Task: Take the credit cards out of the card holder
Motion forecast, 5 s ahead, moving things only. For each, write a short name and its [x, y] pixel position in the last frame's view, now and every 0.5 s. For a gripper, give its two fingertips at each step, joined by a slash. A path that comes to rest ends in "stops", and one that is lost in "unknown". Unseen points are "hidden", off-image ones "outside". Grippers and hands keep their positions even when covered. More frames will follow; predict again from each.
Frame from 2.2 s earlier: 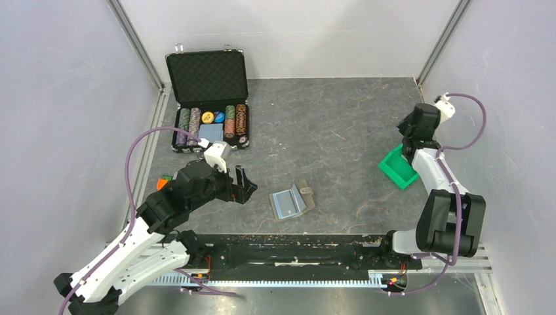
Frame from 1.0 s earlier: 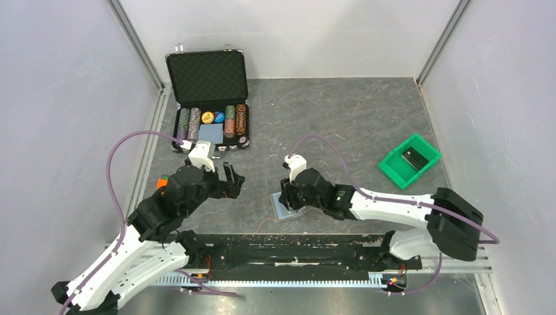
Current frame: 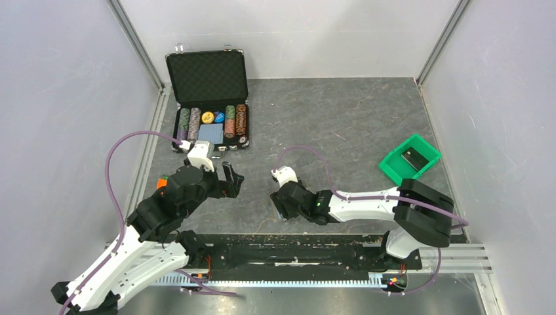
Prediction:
robot's left gripper: [218, 173]/[242, 176] [218, 174]/[242, 176] [238, 196]/[258, 196] [270, 202]/[274, 201] [282, 201]/[287, 200] [291, 201]/[296, 200] [288, 199]/[294, 199] [274, 202]/[279, 202] [274, 211]/[277, 211] stops
robot's right gripper: [281, 208]/[295, 199] [283, 207]/[292, 201] [289, 207]/[294, 205] [290, 211]/[293, 210] [288, 211]/[295, 209] [294, 204]/[301, 200] [292, 213]/[296, 211] [293, 213]/[296, 211] [293, 213]/[295, 212] [294, 216]/[295, 215] [296, 217]/[297, 217]

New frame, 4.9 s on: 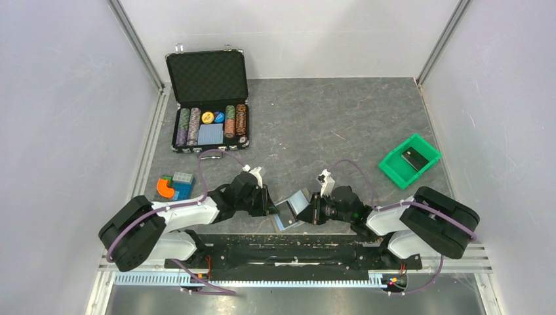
black credit card: [286, 214] [286, 214] [287, 214] [291, 212] [290, 213] [289, 214] [290, 212] [296, 207] [302, 200] [300, 189] [298, 184]
robot's left gripper: [275, 212]/[278, 212] [275, 212]/[278, 212] [275, 212]/[278, 212] [274, 212]/[279, 211] [275, 212]/[279, 211] [276, 211]/[279, 211] [276, 211]/[279, 211] [275, 211]/[279, 211] [273, 206]/[282, 206] [279, 196]/[291, 196] [287, 195]/[295, 196]
robot's right gripper: [296, 217]/[297, 217] [294, 218]/[295, 218] [296, 217]/[296, 217] [302, 215]/[302, 215] [300, 217]/[302, 217] [297, 217]/[299, 217] [297, 215]/[297, 215] [304, 210]/[304, 210] [309, 205]/[309, 205] [308, 197]/[308, 197] [306, 191]/[306, 191]

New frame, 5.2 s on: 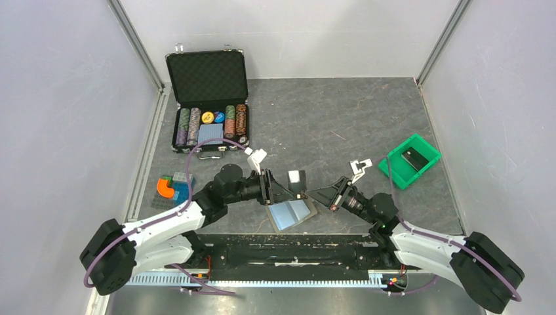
black credit card: [297, 184] [295, 188] [290, 202] [288, 214] [287, 216] [287, 218] [288, 213] [296, 198] [314, 174] [367, 144] [413, 152]
robot's left gripper: [290, 195]/[295, 195] [293, 196]/[293, 196] [286, 209]/[286, 209] [283, 220]/[283, 220] [281, 222]/[281, 222] [281, 225]/[281, 225] [278, 220]/[283, 225] [264, 202]/[279, 213] [238, 182]/[260, 191] [232, 178]/[255, 186] [232, 180]/[255, 189]
robot's right gripper: [305, 192]/[305, 192] [303, 197]/[303, 197] [301, 201]/[305, 195] [300, 212]/[302, 202] [296, 209]/[297, 201] [295, 211]/[295, 208] [295, 208]/[295, 208] [300, 198]/[300, 198] [321, 171]/[321, 171] [376, 144]/[376, 144] [424, 153]/[424, 153]

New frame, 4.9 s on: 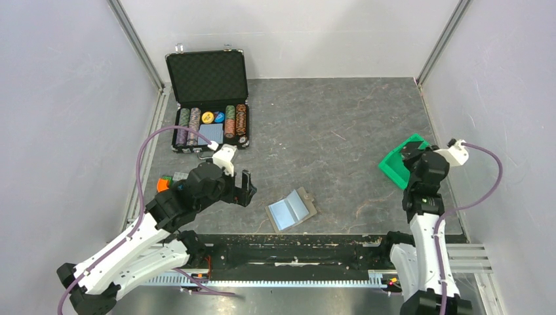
robot's right gripper: [416, 150]/[416, 150] [422, 160]/[422, 160] [421, 157]/[421, 157] [421, 158]/[421, 158] [421, 157]/[421, 157] [421, 156]/[421, 156] stops

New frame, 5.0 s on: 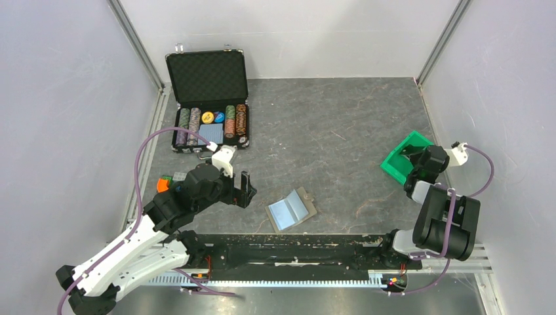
robot's left gripper: [233, 181]/[255, 190] [233, 181]/[255, 190] [232, 181]/[254, 190] [233, 182]/[255, 191] [233, 182]/[255, 190] [234, 182]/[256, 191] [233, 182]/[255, 190] [231, 180]/[254, 188] [225, 178]/[249, 185] [219, 175]/[243, 180] [217, 174]/[241, 179]
robot's right gripper: [422, 152]/[422, 152] [425, 150]/[427, 153] [419, 148]/[422, 151] [406, 154]/[408, 155] [404, 159]/[406, 161] [405, 157]/[407, 158] [404, 156]/[406, 157] [378, 139]/[382, 140] [333, 168]/[338, 167] [289, 209]/[296, 205] [277, 217]/[291, 207]

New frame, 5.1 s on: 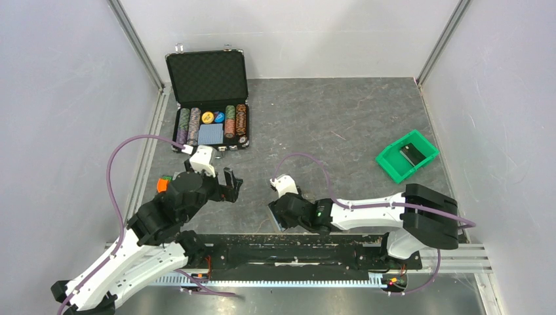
robot's left gripper: [217, 174]/[241, 179] [222, 185]/[245, 186] [226, 196]/[248, 193] [231, 202]/[251, 198] [248, 207]/[262, 205] [263, 211]/[269, 210] [273, 207]/[278, 206] [280, 207]/[284, 207] [285, 206]/[290, 206] [292, 205]/[296, 205] [294, 200]/[299, 200]
robot's right gripper: [279, 217]/[293, 208] [279, 219]/[293, 209] [275, 221]/[290, 210] [277, 220]/[289, 211] [282, 216]/[289, 212] [287, 215]/[292, 213] [287, 216]/[291, 214] [285, 215]/[295, 210] [290, 210]/[301, 204] [287, 215]/[293, 211] [290, 216]/[296, 212]

